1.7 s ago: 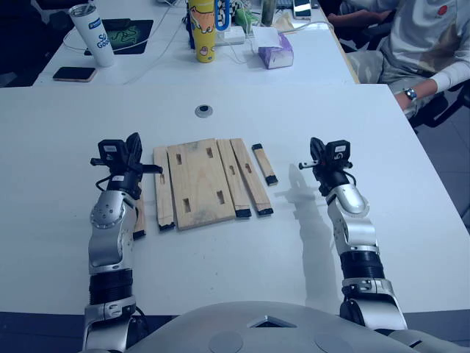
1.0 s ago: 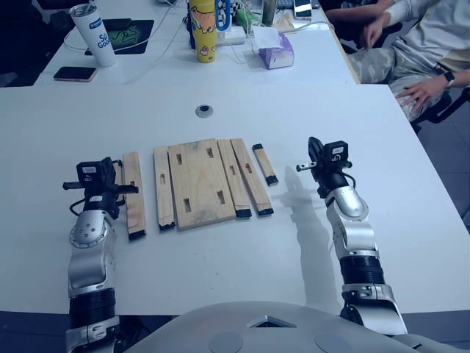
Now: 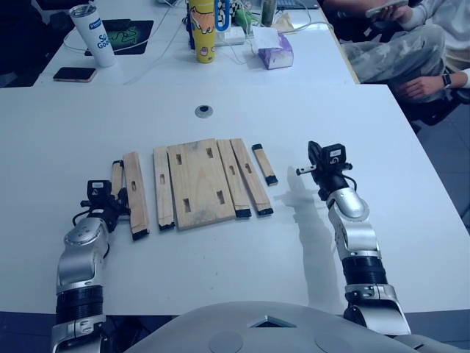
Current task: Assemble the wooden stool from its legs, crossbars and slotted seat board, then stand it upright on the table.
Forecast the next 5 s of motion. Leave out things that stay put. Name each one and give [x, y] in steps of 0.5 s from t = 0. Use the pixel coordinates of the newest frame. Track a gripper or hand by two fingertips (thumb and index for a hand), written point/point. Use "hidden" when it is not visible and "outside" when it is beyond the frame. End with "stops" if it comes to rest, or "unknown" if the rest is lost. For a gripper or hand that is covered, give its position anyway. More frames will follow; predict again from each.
short wooden crossbar: [117, 183] [155, 157] [192, 132] [225, 113] [237, 121] [248, 130] [266, 125] [268, 139] [253, 147] [247, 149] [251, 151]
left gripper: [109, 190]/[123, 188] [145, 164]/[159, 166] [181, 138]/[195, 143] [212, 119]/[226, 127] [224, 127]/[237, 135] [236, 135]/[248, 143] [204, 130]/[223, 140] [159, 133]/[176, 134] [162, 133]/[170, 134] stops
right gripper: [309, 141]/[312, 141] [286, 129]/[289, 129] [263, 118]/[266, 117] [245, 108]/[249, 106] [248, 107]/[255, 105] [250, 107]/[261, 104] [269, 103]/[280, 101] [271, 120]/[282, 118] [255, 128]/[266, 125] [249, 130]/[260, 127] [250, 132]/[260, 128]
hand on the left: [381, 12]/[371, 17] outside outside outside outside outside outside outside outside [419, 3]/[428, 9] [429, 3]/[438, 8]
hand on the right: [406, 83]/[398, 90] [416, 81]/[406, 90] [426, 78]/[415, 90] [434, 77]/[421, 91] stops

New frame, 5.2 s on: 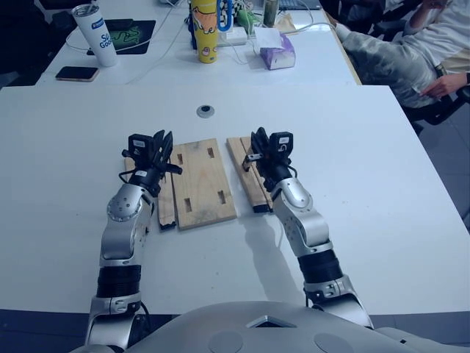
short wooden crossbar: [254, 150] [267, 152] [270, 151] [270, 151] [270, 151] [269, 152] [267, 152] [265, 153] [265, 153] [262, 153] [259, 154]
slotted wooden leg: [248, 175] [264, 174] [264, 174] [264, 174] [264, 174] [264, 174] [264, 174] [264, 174] [264, 174] [261, 173] [258, 172]
slotted wooden leg: [262, 174] [279, 171] [280, 171] [280, 171] [280, 171] [280, 171] [280, 171] [280, 171] [280, 171] [282, 169] [283, 167]
left gripper: [164, 130]/[172, 131] [162, 132]/[169, 133] [160, 131]/[168, 131] [160, 131]/[167, 131] [159, 133]/[166, 133] [156, 138]/[163, 138] [150, 145]/[156, 143] [149, 144]/[156, 143] [154, 149]/[161, 149] [154, 147]/[161, 146] [154, 145]/[161, 144]
right gripper: [252, 132]/[262, 128] [261, 139]/[271, 134] [273, 113]/[287, 108] [295, 6]/[307, 6] [292, 37]/[299, 37] [306, 97]/[311, 96] [300, 165]/[303, 162] [283, 197]/[289, 190] [276, 207]/[283, 203] [270, 201]/[280, 194] [264, 194]/[277, 184]
hand on the left: [438, 2]/[445, 6] [441, 2]/[447, 7] outside outside outside outside outside outside [439, 2]/[446, 5] [443, 7]/[450, 12] [447, 12]/[454, 19]
hand on the right: [434, 80]/[421, 93] [436, 80]/[424, 92] [435, 76]/[428, 84] [435, 73]/[429, 80] [434, 72]/[428, 80] [434, 72]/[427, 79] [435, 72]/[428, 79] [435, 74]/[429, 82] [435, 74]/[429, 82] [442, 59]/[434, 65] [449, 43]/[439, 48]

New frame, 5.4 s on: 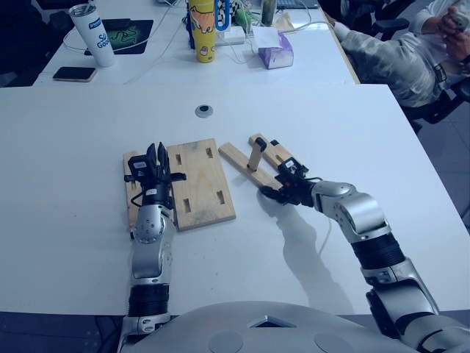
short wooden crossbar: [256, 154] [254, 138] [250, 125] [244, 131] [243, 135] [233, 133] [206, 125] [142, 108] [122, 130] [114, 143] [115, 138]
slotted wooden leg: [256, 171] [251, 151] [242, 133] [226, 137] [217, 145] [209, 145] [185, 143] [118, 131] [87, 147] [73, 158] [72, 152]
left gripper: [154, 143]/[161, 142] [182, 136]/[185, 139] [207, 126]/[207, 133] [211, 114]/[208, 125] [207, 110]/[204, 122] [198, 113]/[195, 125] [169, 113]/[168, 125] [94, 99]/[96, 110] [68, 117]/[73, 127] [56, 129]/[62, 139] [55, 123]/[61, 133]
right gripper: [259, 189]/[275, 176] [256, 169]/[271, 156] [250, 153]/[264, 139] [242, 160]/[254, 143] [238, 168]/[250, 149] [238, 162]/[250, 141] [244, 141]/[258, 121] [258, 131]/[272, 121] [279, 131]/[286, 128] [287, 138]/[291, 137] [287, 140]/[290, 140]
hand on the left: [449, 16]/[457, 25] [423, 30]/[431, 38] [402, 40]/[409, 47] [400, 39]/[405, 46] [400, 39]/[404, 47] [401, 40]/[405, 47] outside outside outside outside outside
hand on the right: [455, 31]/[444, 34] [454, 30]/[444, 33] [453, 30]/[444, 32] [451, 30]/[443, 32] [450, 31]/[442, 33] [449, 32]/[441, 33] [447, 33]/[440, 35] [444, 33]/[437, 37] stops

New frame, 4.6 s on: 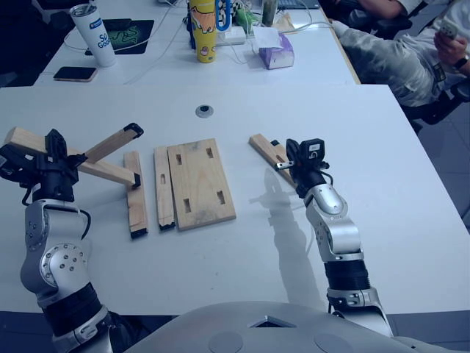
short wooden crossbar: [112, 143] [116, 137] [155, 148] [164, 175] [167, 176] [188, 177] [201, 182] [199, 182] stops
slotted wooden leg: [71, 159] [73, 151] [115, 163] [122, 191] [122, 190] [137, 176] [156, 174] [152, 174] stops
left gripper: [54, 129]/[60, 139] [55, 121]/[61, 132] [99, 133]/[104, 143] [109, 163]/[114, 172] [109, 162]/[115, 171] [138, 148]/[129, 152] [162, 147]/[152, 151] [95, 65]/[100, 67] [48, 20]/[67, 20] [89, 121]/[109, 119] [120, 198]/[141, 195]
right gripper: [287, 140]/[291, 139] [286, 140]/[290, 140] [285, 141]/[289, 141] [280, 142]/[283, 140] [275, 140]/[279, 138] [274, 140]/[278, 139] [274, 138]/[278, 137] [275, 138]/[278, 136] stops

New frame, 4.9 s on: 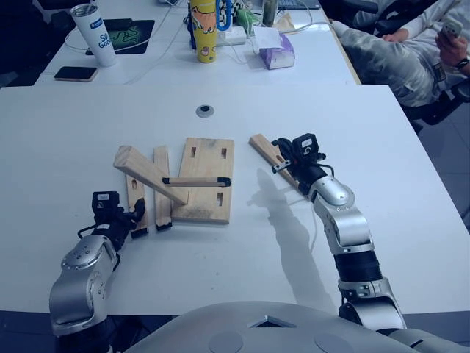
slotted wooden leg: [136, 195] [127, 173] [118, 150] [120, 78] [151, 16] [196, 19] [213, 29] [220, 34] [232, 32] [250, 29] [261, 35]
left gripper: [121, 201]/[142, 198] [114, 186]/[135, 183] [108, 171]/[128, 169] [104, 97]/[135, 105] [127, 27]/[164, 49] [169, 28]/[199, 60] [179, 43]/[204, 74] [183, 49]/[206, 80] outside outside [115, 188]/[132, 204]
right gripper: [278, 140]/[281, 138] [279, 131]/[282, 129] [279, 122]/[283, 120] [265, 64]/[271, 63] [239, 6]/[251, 5] [233, 0]/[250, 0] [256, 0]/[276, 0] [267, 0]/[287, 0] [278, 0]/[299, 0] [294, 0]/[315, 0] [302, 0]/[323, 0]
hand on the left: [386, 35]/[382, 39] [386, 35]/[382, 39] [386, 35]/[382, 39] [386, 35]/[382, 39] [386, 35]/[382, 39] [383, 32]/[378, 36] [372, 20]/[367, 24] [368, 16]/[364, 21] outside outside outside

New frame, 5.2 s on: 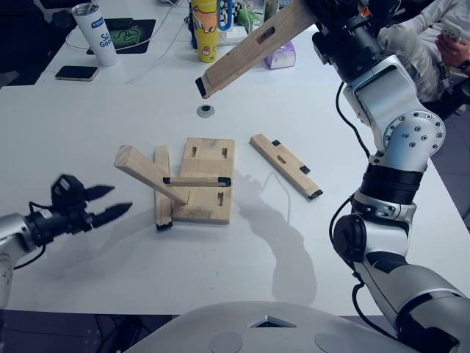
short wooden crossbar: [197, 182] [199, 180] [201, 178] [229, 150] [237, 146] [239, 146] [240, 145] [239, 143] stops
slotted wooden leg: [148, 174] [151, 172] [154, 171] [191, 150] [201, 150] [203, 150] [205, 150] [204, 152] [201, 152] [203, 149] [203, 146]
slotted wooden seat board: [205, 181] [206, 179] [206, 177] [220, 157] stops
slotted wooden leg: [263, 40] [260, 43] [257, 46] [295, 71] [287, 117] [285, 119] [281, 121] [273, 121] [268, 120] stops
left gripper: [115, 188]/[132, 204] [146, 192]/[162, 210] [178, 196]/[192, 215] [203, 178]/[219, 192] [208, 172]/[225, 185] [207, 171]/[224, 185] [207, 169]/[224, 185] [208, 166]/[226, 180] [208, 163]/[228, 175] [208, 159]/[229, 171] [208, 157]/[230, 168]
right gripper: [303, 0]/[323, 0] [298, 0]/[319, 0] [293, 0]/[315, 0] [305, 28]/[325, 24] [294, 79]/[309, 76] [288, 83]/[305, 80] [281, 88]/[298, 85] [266, 91]/[287, 87] [259, 91]/[282, 88] [260, 101]/[279, 97] [256, 119]/[274, 116]
hand on the left: outside outside outside [351, 25]/[344, 29] [340, 27]/[335, 32] stops
hand on the right: [443, 36]/[436, 40] [443, 37]/[436, 41] [443, 37]/[436, 42] [441, 40]/[434, 43] [440, 39]/[433, 43] [439, 39]/[432, 44] [439, 40]/[431, 44] [437, 41]/[429, 47] [435, 42]/[425, 49] [434, 41]/[423, 47] [433, 51]/[425, 57]

